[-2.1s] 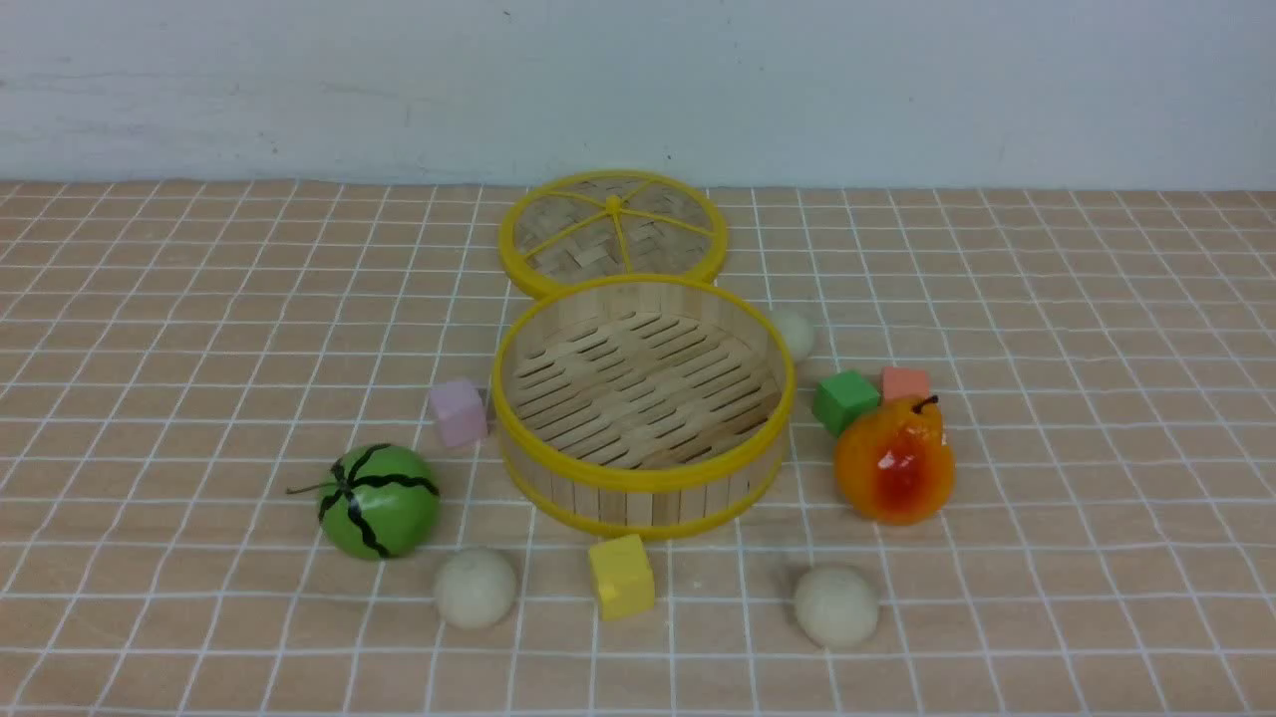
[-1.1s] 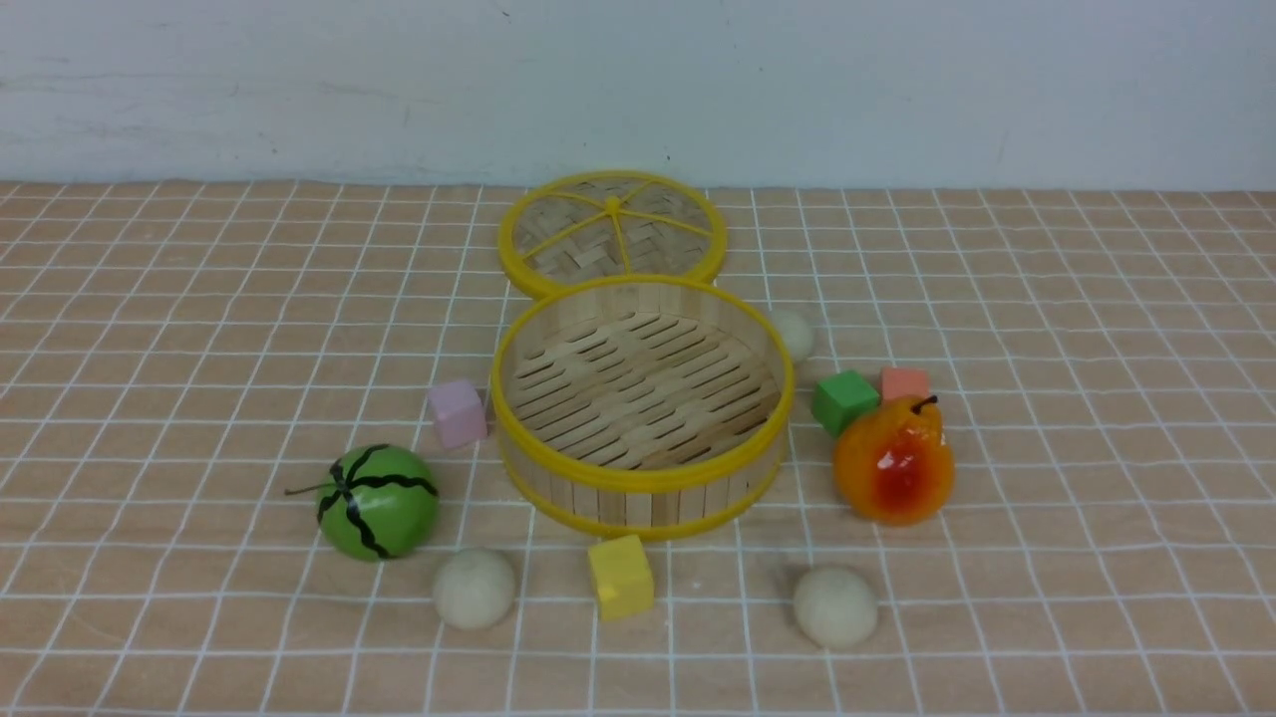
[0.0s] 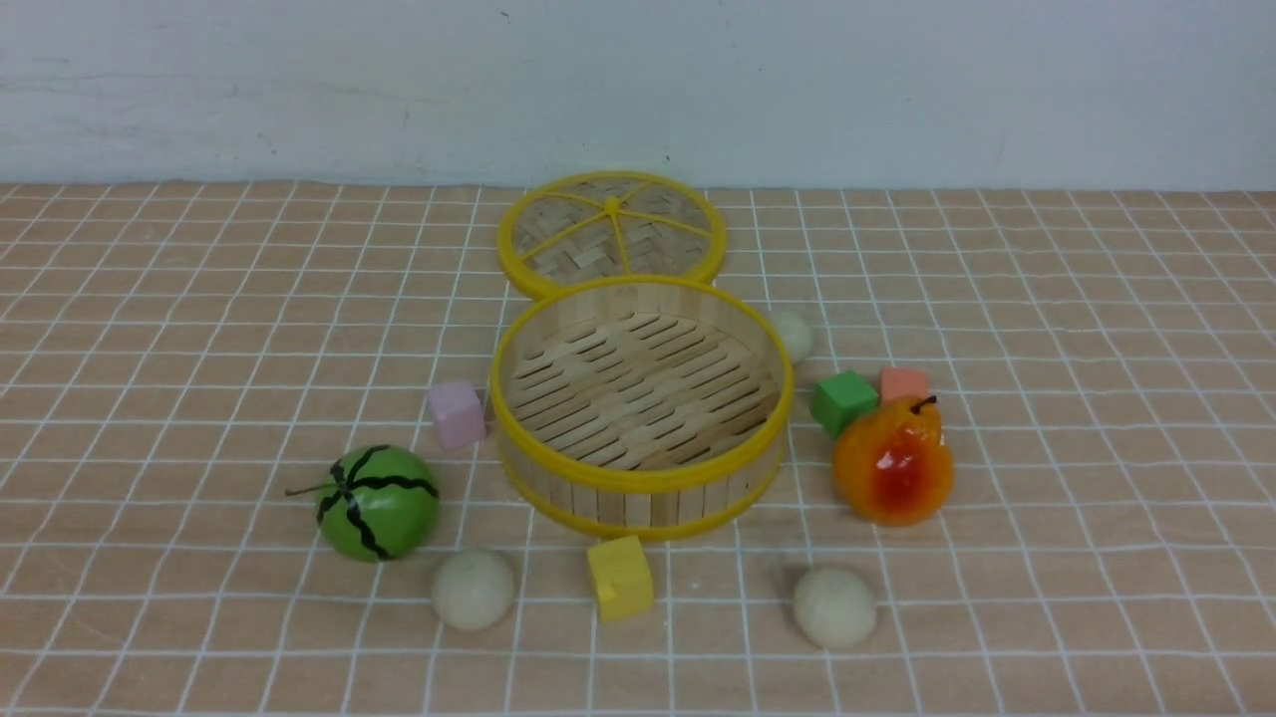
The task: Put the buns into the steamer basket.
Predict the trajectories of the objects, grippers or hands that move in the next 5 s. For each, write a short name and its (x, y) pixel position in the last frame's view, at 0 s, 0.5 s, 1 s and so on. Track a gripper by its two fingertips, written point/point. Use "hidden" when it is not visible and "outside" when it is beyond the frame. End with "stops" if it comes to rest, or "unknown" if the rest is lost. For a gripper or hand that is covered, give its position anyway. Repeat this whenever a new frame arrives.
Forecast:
white bun: (475, 590) (475, 590) (475, 590) (475, 590) (487, 562) (542, 427) (634, 402) (651, 419) (664, 424) stops
robot's left gripper: outside (127, 429)/(174, 409) (464, 545)/(504, 554) (463, 553)/(502, 564) (498, 569)/(509, 572) (559, 347)/(559, 347) (629, 386)/(637, 387) (478, 137)/(565, 142) outside outside outside

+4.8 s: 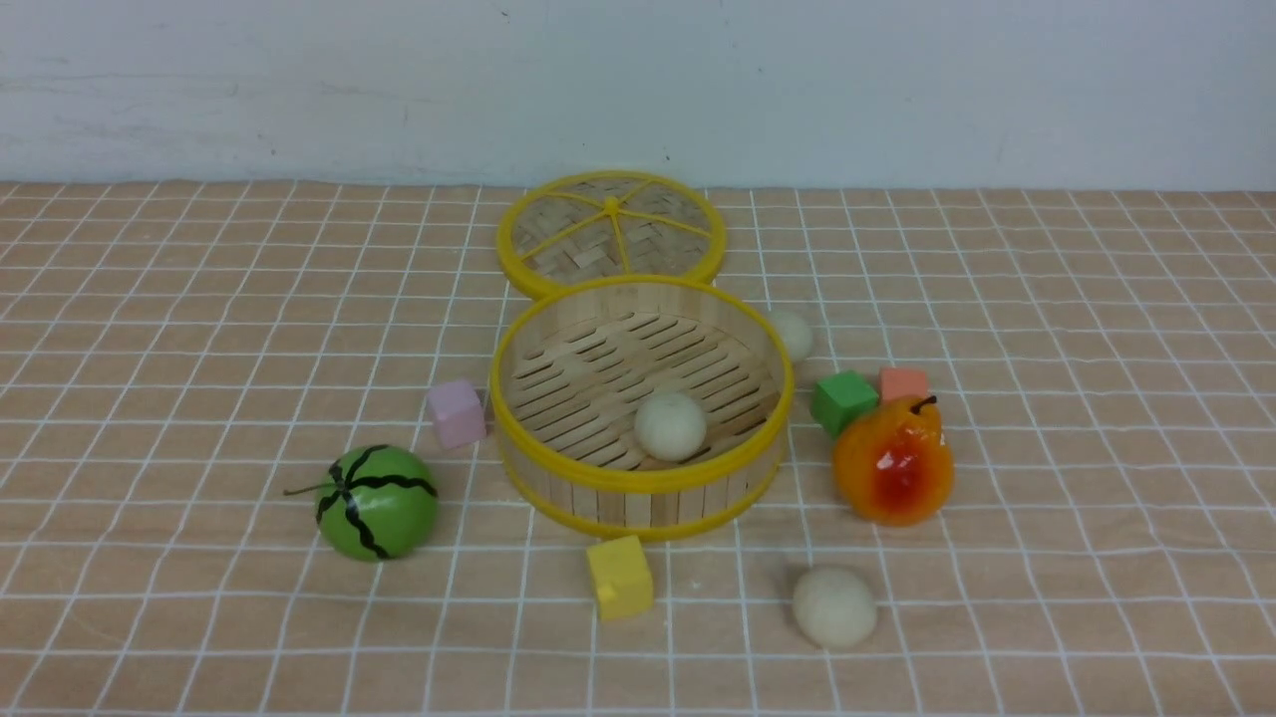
robot's right gripper: outside outside outside outside outside outside (1168, 228)/(1214, 235) (909, 246)/(943, 251) (785, 244)/(814, 246) (771, 295)/(800, 298) (772, 323)/(797, 325)

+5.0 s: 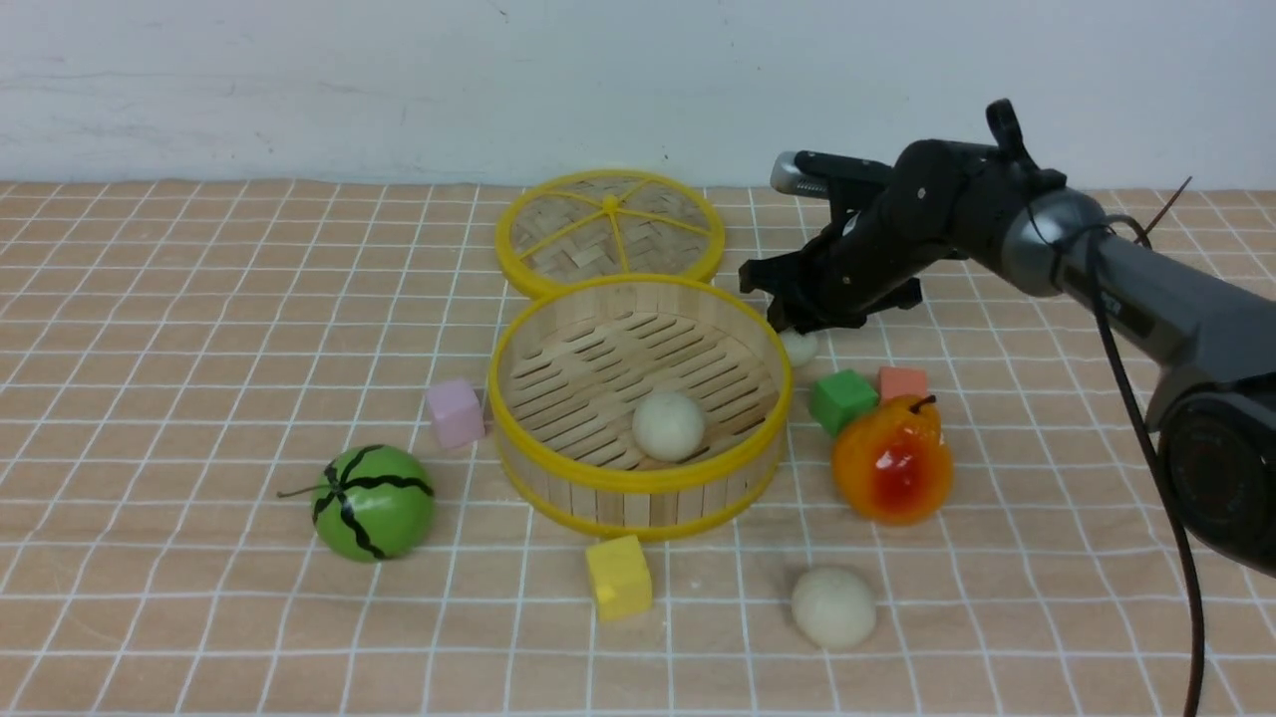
white bun: (790, 337) (794, 267) (602, 325) (580, 374) stops
white bun: (835, 605) (835, 605) (835, 605) (835, 605) (835, 605) (835, 605) (835, 605) (764, 380) (687, 346) hidden hidden
robot's right gripper: (772, 323)/(797, 325) (795, 241)/(798, 241) (606, 294)/(608, 294) (577, 307)/(619, 304) (808, 386)/(873, 358) (822, 595)/(878, 567) (815, 603)/(839, 589) (764, 366)/(768, 364) (672, 340)/(689, 332) (649, 350)/(719, 318) (856, 148)/(906, 127)

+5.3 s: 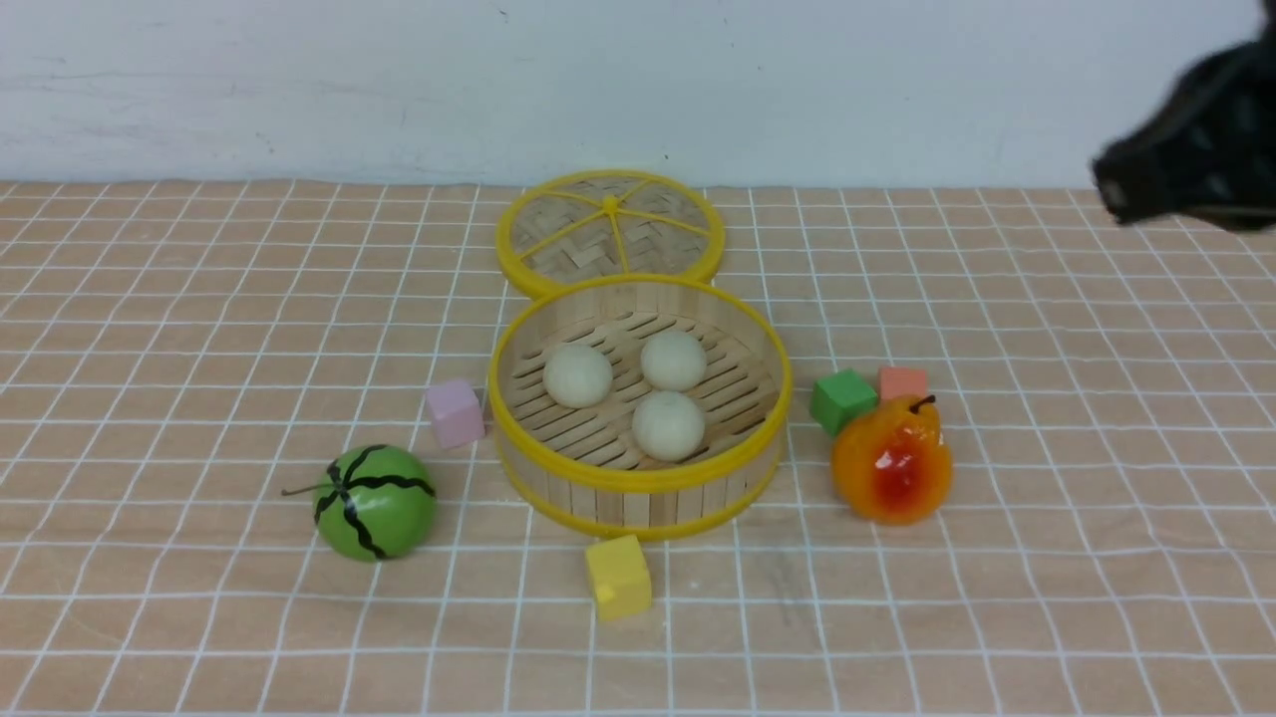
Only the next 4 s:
robot's right gripper: (1100, 170)/(1100, 170) (1207, 241)/(1208, 241) outside outside outside outside stops

